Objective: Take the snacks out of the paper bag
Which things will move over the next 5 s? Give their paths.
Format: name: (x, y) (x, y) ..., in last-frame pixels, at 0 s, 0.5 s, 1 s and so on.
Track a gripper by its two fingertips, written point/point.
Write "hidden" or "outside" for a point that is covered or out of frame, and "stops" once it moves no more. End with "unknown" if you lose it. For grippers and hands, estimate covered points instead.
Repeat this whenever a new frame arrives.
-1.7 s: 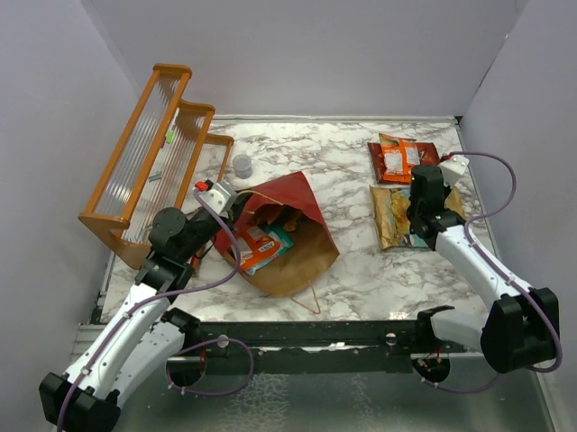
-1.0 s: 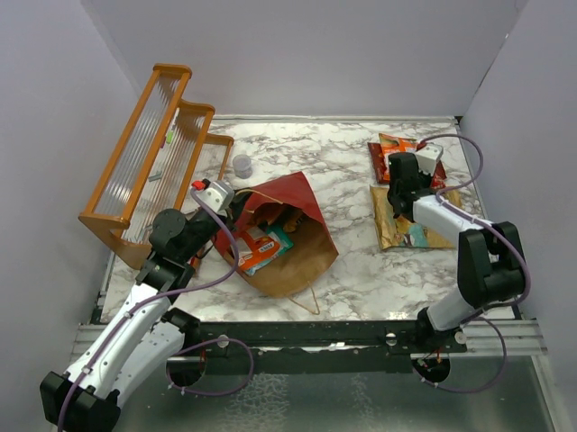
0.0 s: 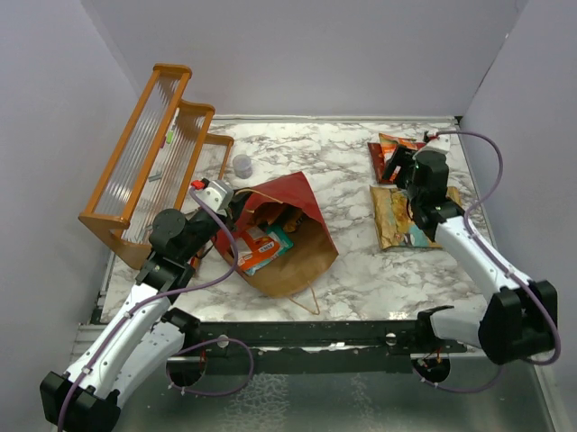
orange and white snack packet: (253, 247) (253, 247) (253, 247) (253, 247) (252, 245) (252, 243) (260, 243) (287, 229) (340, 147) (378, 114) (399, 128)
robot's left gripper: (251, 188)/(251, 188) (250, 187)/(250, 187) (249, 187)/(249, 187) (249, 187)/(249, 187) (249, 187)/(249, 187) (249, 187)/(249, 187) (244, 184)/(244, 184) (240, 182)/(240, 182) stops
robot's right gripper: (389, 162)/(411, 168) (305, 236)/(314, 211) (273, 274)/(267, 247) (265, 254)/(258, 235) (259, 243)/(257, 237) (257, 237)/(257, 237) (271, 233)/(271, 233) (310, 236)/(310, 236) (356, 157)/(356, 157) (387, 130)/(387, 130) (409, 133)/(409, 133)

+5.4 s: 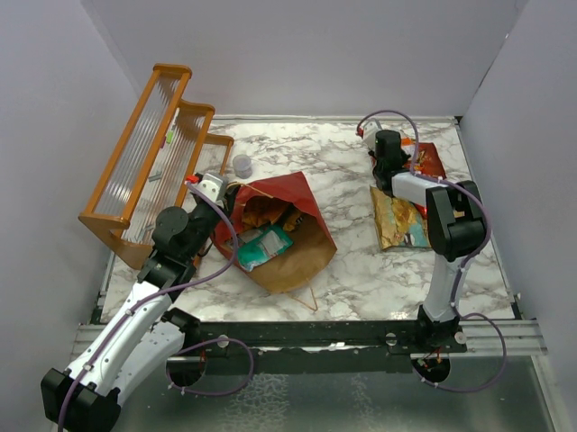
large yellow-orange chip bag: (270, 216) (270, 216) (270, 216) (270, 216) (270, 216) (270, 216) (270, 216) (270, 216) (265, 219) (258, 219) (266, 214)
robot's left gripper: (238, 182)/(238, 182) (238, 182)/(238, 182) (238, 182)/(238, 182) (237, 182)/(237, 182) (237, 182)/(237, 182) (237, 182)/(237, 182) (237, 182)/(237, 182) (237, 182)/(237, 182) (237, 182)/(237, 182) (236, 165)/(236, 165) (235, 159)/(235, 159)
robot's right gripper: (402, 151)/(402, 151) (388, 163)/(394, 159) (375, 145)/(397, 137) (314, 213)/(325, 188) (276, 265)/(273, 243) (268, 236)/(265, 218) (271, 221)/(269, 206) (269, 208)/(269, 208) (270, 209)/(270, 209) (268, 217)/(268, 217) (272, 203)/(272, 203)

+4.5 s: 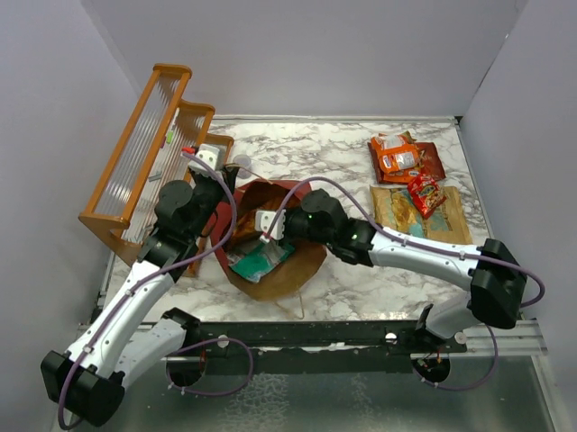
red and brown paper bag: (270, 238) (268, 231) (267, 228) (268, 227) (269, 226) (270, 227) (266, 221) (260, 216) (259, 219) (259, 226) (260, 238)
large yellow-orange chip bag: (258, 219) (266, 214) (290, 206) (325, 195) (382, 159) (403, 166) (403, 218) (419, 219) stops
teal snack packet: (260, 257) (264, 248) (265, 245) (266, 244) (267, 243) (267, 243) (265, 237) (262, 227) (263, 230) (263, 239) (263, 254)
yellow M&M's packet: hidden hidden hidden (280, 210) (279, 209) (279, 210) (266, 202) (249, 195) (251, 198) (253, 205) (261, 218)
robot's left gripper: (236, 165)/(236, 165) (235, 159)/(235, 159) (231, 163)/(231, 163) (228, 162)/(228, 162) (227, 162)/(227, 162) (226, 165)/(226, 165) (226, 165)/(226, 165) (228, 166)/(228, 166) (236, 169)/(236, 169) (245, 177)/(245, 177) (234, 178)/(234, 178)
robot's right gripper: (268, 216)/(268, 216) (272, 203)/(272, 203) (285, 184)/(285, 184) (351, 154)/(351, 154) (425, 128)/(425, 128) (424, 168)/(424, 168) (433, 206)/(433, 206) (466, 223)/(467, 223) (452, 207)/(460, 211) (442, 172)/(472, 188) (353, 187)/(377, 169)

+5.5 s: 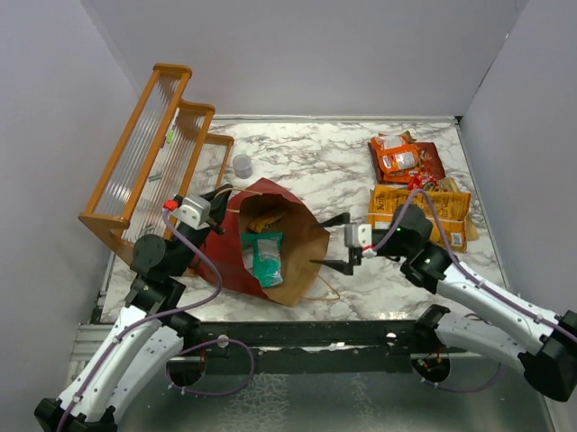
red and brown paper bag: (261, 243) (261, 247) (261, 248) (261, 248) (261, 241) (264, 241) (272, 243) (281, 244) (283, 246) (279, 242) (276, 244)
teal snack packet: (262, 258) (262, 261) (261, 263) (262, 263) (256, 253) (254, 251) (258, 249) (269, 237) (267, 240) (280, 215) (282, 188)
yellow M&M's packet: (265, 222) (267, 225) (268, 226) (268, 227) (261, 219) (265, 220) (286, 230) (295, 239) hidden (298, 240) (302, 240)
robot's left gripper: (230, 184)/(230, 184) (230, 188)/(230, 188) (234, 188)/(234, 188) (233, 187)/(233, 187) (233, 187)/(233, 187) (237, 190)/(237, 190) (241, 190)/(241, 190) (250, 193)/(250, 193) stops
robot's right gripper: (310, 257)/(310, 228) (285, 275)/(278, 250) (284, 288)/(272, 265) (275, 295)/(262, 276) (261, 271)/(260, 267) (259, 257)/(259, 257) (274, 241)/(274, 241) (286, 226)/(286, 226) (279, 227)/(279, 227) (288, 202)/(288, 202) (295, 175)/(295, 175)

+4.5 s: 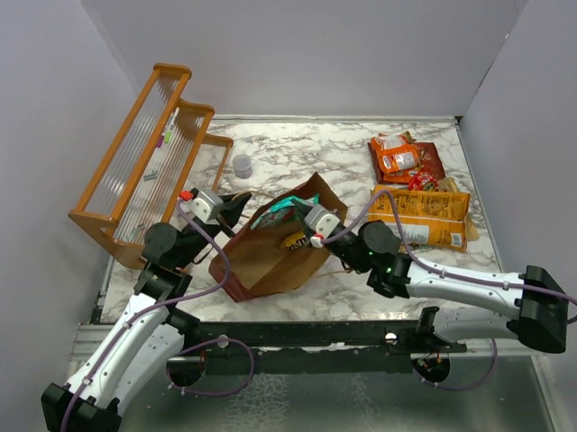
red and brown paper bag: (279, 241) (276, 244) (279, 253) (261, 235) (258, 219) (255, 229) (252, 223) stops
teal snack packet: (281, 212) (283, 185) (275, 155) (275, 130) (299, 121) (361, 130) (392, 125) (412, 116) (410, 129) (405, 156) (393, 163)
yellow M&M's packet: (298, 240) (303, 240) (316, 251) (286, 238) (273, 218) (265, 220) stops
robot's left gripper: (250, 191)/(250, 191) (252, 192)/(252, 192) (254, 193)/(254, 193) (247, 162)/(247, 162) (240, 148)/(240, 148) (238, 156)/(238, 156) (243, 161)/(243, 161) (243, 161)/(243, 161) (245, 161)/(245, 161) (252, 165)/(252, 165) (253, 165)/(253, 165)
robot's right gripper: (289, 201)/(289, 201) (295, 172)/(295, 172) (294, 136)/(294, 136) (296, 99)/(296, 99) (321, 105)/(321, 105) (381, 117)/(381, 117) (413, 113)/(413, 113) (432, 103)/(432, 103) (416, 122)/(416, 122) (390, 156)/(390, 156) (374, 171)/(379, 170)

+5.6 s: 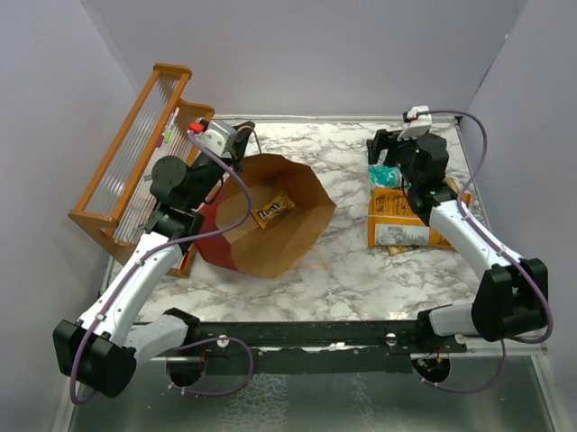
red and brown paper bag: (265, 216) (266, 219) (271, 236) (271, 238) (268, 243) (266, 247) (264, 248) (269, 251) (275, 250) stops
yellow M&M's packet: (272, 210) (278, 212) (279, 217) (278, 218) (279, 220) hidden hidden hidden hidden hidden hidden
robot's left gripper: (253, 122)/(253, 122) (268, 180)/(268, 180) (276, 186)/(276, 186) (278, 187)/(278, 187) (276, 186)/(276, 186) (269, 179)/(269, 179) (266, 173)/(266, 173) stops
robot's right gripper: (369, 141)/(394, 137) (331, 188)/(347, 167) (322, 239)/(324, 217) (296, 257)/(291, 238) (285, 241)/(280, 224) (288, 236)/(283, 218) (289, 236)/(282, 218) (277, 236)/(270, 217) (287, 250)/(278, 232) (285, 250)/(275, 234) (283, 241)/(278, 232)

